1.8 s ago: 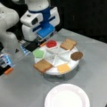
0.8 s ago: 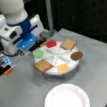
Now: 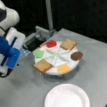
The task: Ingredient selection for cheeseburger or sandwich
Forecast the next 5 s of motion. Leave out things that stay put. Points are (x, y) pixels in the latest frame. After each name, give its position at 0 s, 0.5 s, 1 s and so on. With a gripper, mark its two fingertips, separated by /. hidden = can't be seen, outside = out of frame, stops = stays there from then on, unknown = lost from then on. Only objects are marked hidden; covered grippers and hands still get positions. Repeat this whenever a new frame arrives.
slice of bread: (43, 66) (43, 66) (43, 66) (43, 66) (43, 66) (43, 66) (43, 66) (43, 66) (43, 65) (43, 64) (41, 58)
gripper: (19, 64)/(26, 50) (26, 70)/(32, 56) (29, 71)/(35, 57) (32, 70)/(37, 57) (33, 70)/(37, 57) (36, 74)/(39, 61) (38, 74)/(41, 61) (40, 73)/(42, 59) (41, 70)/(42, 61) (41, 65)/(42, 64) (40, 60)/(40, 59)

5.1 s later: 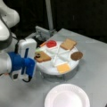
slice of bread: (41, 57) (44, 56) (52, 71) (65, 88) (71, 96) (71, 98) (70, 99) (70, 100) (69, 101) (68, 102) (68, 103)
gripper: (39, 58)/(40, 57) (41, 55)/(42, 53) (49, 72)/(50, 70) (64, 89)/(65, 87) (71, 96)/(72, 94) (72, 95)/(72, 93) (72, 96)/(72, 94) (71, 96)/(72, 94) (70, 97)/(71, 95) (67, 100)/(67, 98) (66, 105)/(70, 93)

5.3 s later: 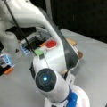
gripper: outside/(70, 92) outside/(68, 93) outside/(68, 91) (59, 96)/(68, 80) (59, 77)/(68, 64) (58, 65)/(68, 55) (54, 59)/(65, 50) (52, 52)/(62, 45) (50, 53)/(60, 46) (50, 57)/(59, 50) (51, 57)/(60, 50)

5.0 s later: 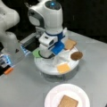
green lettuce slice: (38, 53) (38, 53) (38, 53) (38, 53) (39, 53) (38, 54) (38, 59) (42, 66) (44, 67) (45, 68) (45, 68)
red tomato slice: hidden hidden hidden hidden hidden hidden hidden (40, 53) (38, 55) (38, 55) (38, 56)
slice of bread: (68, 44) (68, 44) (68, 44) (69, 45) (69, 45) (67, 44) (62, 43) (52, 43) (50, 44) (49, 44) (49, 44)
brown burger patty: (77, 56) (77, 56) (77, 56) (77, 56) (77, 56) (77, 55) (75, 51) (69, 45) (67, 44) (66, 44) (66, 44)
yellow cheese slice: (64, 68) (64, 68) (63, 68) (63, 69) (63, 69) (65, 68) (70, 65) (75, 58) (76, 56) (76, 55) (76, 55)
gripper: (51, 57)/(60, 50) (51, 58)/(60, 51) (51, 60)/(60, 52) (53, 61)/(61, 53) (53, 61)/(61, 53) (53, 61)/(59, 53) (55, 62)/(58, 52) (58, 62)/(55, 53) (60, 62)/(55, 54) stops

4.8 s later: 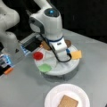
gripper: (60, 62)/(55, 54) (60, 61)/(55, 53) (60, 57)/(56, 49) (59, 55)/(57, 47) (51, 55)/(53, 46) (41, 58)/(50, 48) (35, 63)/(46, 54) (34, 70)/(45, 59) (33, 74)/(42, 61) (36, 74)/(44, 61) (39, 74)/(46, 62)

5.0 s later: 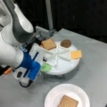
green lettuce slice: (45, 68) (45, 68) (45, 68) (45, 68) (45, 68) (45, 68) (45, 68) (45, 67) (46, 66) (47, 67) (48, 66)
gripper: (39, 74)/(46, 62) (41, 73)/(47, 60) (42, 72)/(48, 59) (41, 72)/(47, 59) (41, 72)/(46, 59) (41, 72)/(46, 59) (42, 72)/(47, 59) (43, 69)/(46, 63) (46, 66)/(46, 65) (46, 66)/(46, 65) (47, 65)/(47, 65)

